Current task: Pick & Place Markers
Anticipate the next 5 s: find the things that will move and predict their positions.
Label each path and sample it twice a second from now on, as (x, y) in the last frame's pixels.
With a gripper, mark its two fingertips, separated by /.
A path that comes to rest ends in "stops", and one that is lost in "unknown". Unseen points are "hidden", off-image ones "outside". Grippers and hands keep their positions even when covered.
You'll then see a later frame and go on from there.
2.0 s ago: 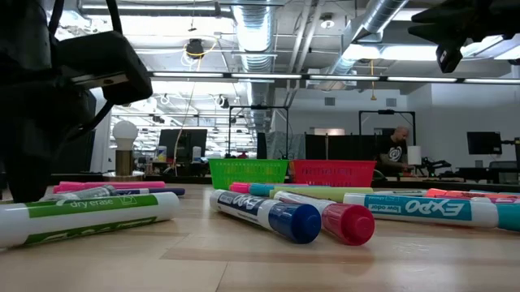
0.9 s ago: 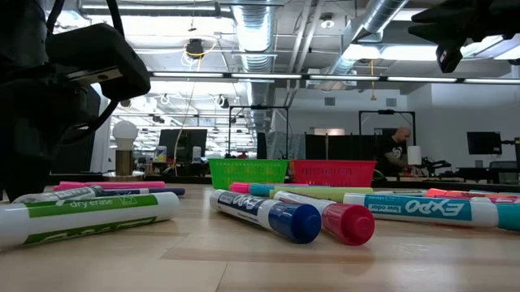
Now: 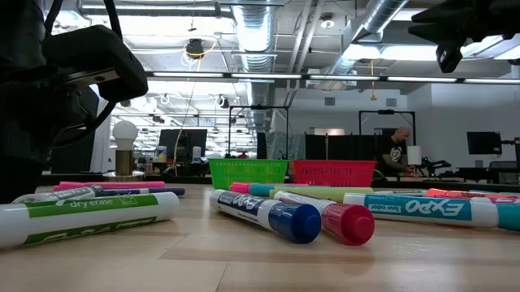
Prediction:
yellow-capped marker: hidden hidden (34, 84) (174, 36) (242, 35) (260, 34) (261, 34) (261, 34) (261, 35) (260, 39) (258, 43)
robot's left gripper: outside/(6, 228) outside/(9, 204) (54, 101)/(68, 93) (186, 51)/(192, 43) (252, 37)/(255, 30) (260, 40)/(263, 33) (261, 40)/(263, 33) (261, 40)/(263, 33) (261, 39)/(264, 33) (261, 40)/(264, 30) (255, 41)/(262, 20)
robot's right gripper: (409, 22)/(406, 31) (409, 22)/(406, 31) (409, 22)/(406, 31) (408, 23)/(405, 33) (380, 4)/(375, 18) (329, 7)/(321, 41) (280, 9)/(274, 45) (256, 13)/(253, 47) (255, 28)/(254, 43) (254, 36)/(254, 41) (255, 48)/(255, 53)

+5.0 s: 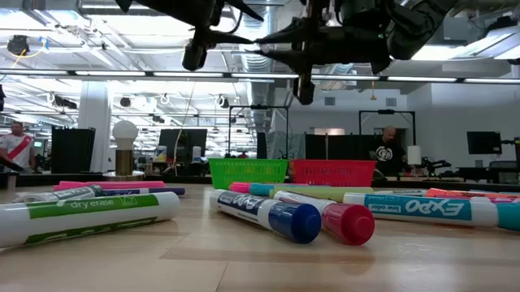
yellow-capped marker: (258, 43) (270, 75) (285, 93) (303, 103) (312, 123) (314, 150) hidden hidden hidden hidden hidden
robot's left gripper: (255, 41)/(262, 20) (204, 52)/(211, 34) (162, 106)/(170, 90) (158, 119)/(165, 105) (168, 106)/(173, 95) stops
robot's right gripper: (255, 48)/(255, 53) (265, 84)/(265, 89) (280, 107)/(281, 110) (302, 112)/(303, 114) (320, 131)/(321, 131) (314, 159)/(315, 159) (319, 175)/(320, 175) (325, 181)/(326, 181) (324, 181)/(325, 181) (324, 172)/(326, 171) (324, 120)/(325, 120)

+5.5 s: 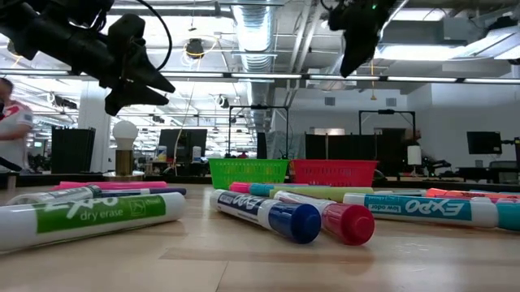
robot's left gripper: (171, 102)/(175, 91) (171, 101)/(176, 87) (173, 98)/(177, 83) stops
robot's right gripper: (341, 73)/(342, 77) (348, 43)/(346, 51) (391, 97)/(388, 103) (413, 141)/(410, 144) (420, 171)/(415, 171) (428, 179)/(419, 178) (425, 188)/(417, 185) (418, 190)/(408, 188) (420, 202)/(410, 198) (419, 202)/(415, 201) (418, 199)/(415, 198)

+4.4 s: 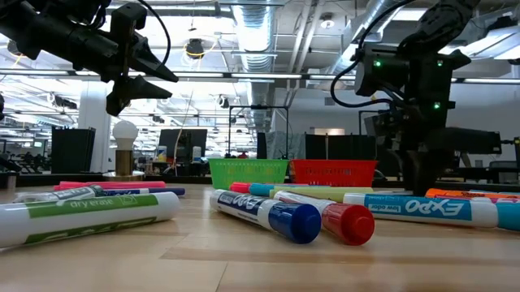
thin green-capped marker: (413, 193) (413, 193) (410, 177) (402, 134) (395, 97) (386, 91) (354, 98) (335, 107) (334, 125) (332, 143) (331, 157)
robot's right gripper: (420, 202)/(413, 200) (419, 201)/(416, 200) (413, 184)/(410, 183) (407, 137)/(404, 138) (398, 96)/(394, 98) (391, 95)/(388, 97) (351, 104)/(349, 104) (334, 108)/(334, 107) (332, 107)/(331, 107) (335, 147)/(333, 147) (331, 159)/(330, 158)

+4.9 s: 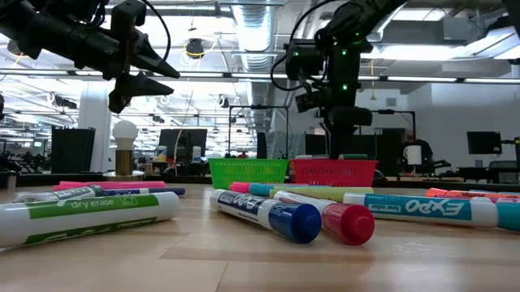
robot's left gripper: (176, 92)/(179, 77) (176, 92)/(179, 77) (177, 90)/(180, 76) (177, 90)/(180, 75) (177, 90)/(180, 75) (177, 89)/(180, 75) (177, 89)/(180, 74) (178, 86)/(181, 71) (179, 81)/(181, 65) stops
robot's right gripper: (333, 161)/(331, 160) (327, 168)/(326, 167) (328, 171)/(327, 171) (331, 172)/(330, 171) (331, 172)/(330, 171) (333, 172)/(330, 170) (340, 135)/(336, 135) (362, 60)/(358, 68) (423, 33)/(423, 45) (497, 58)/(503, 69) outside

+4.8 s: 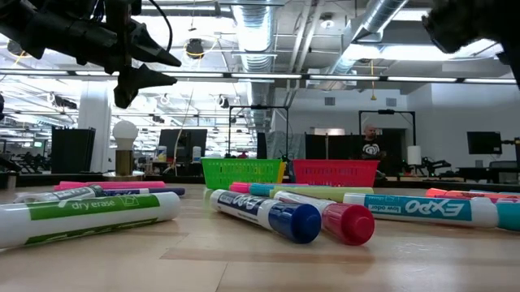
orange highlighter: (474, 196) (474, 196) (474, 196) (474, 196) (474, 196) (474, 196) (474, 196) (470, 196) (462, 195) stops
robot's right gripper: outside (503, 153)/(517, 160) (492, 157)/(506, 163) (514, 175)/outside (502, 175)/(518, 181) (500, 176)/(516, 181) (497, 175)/(515, 181) (518, 205)/outside (516, 201)/outside (516, 193)/outside outside

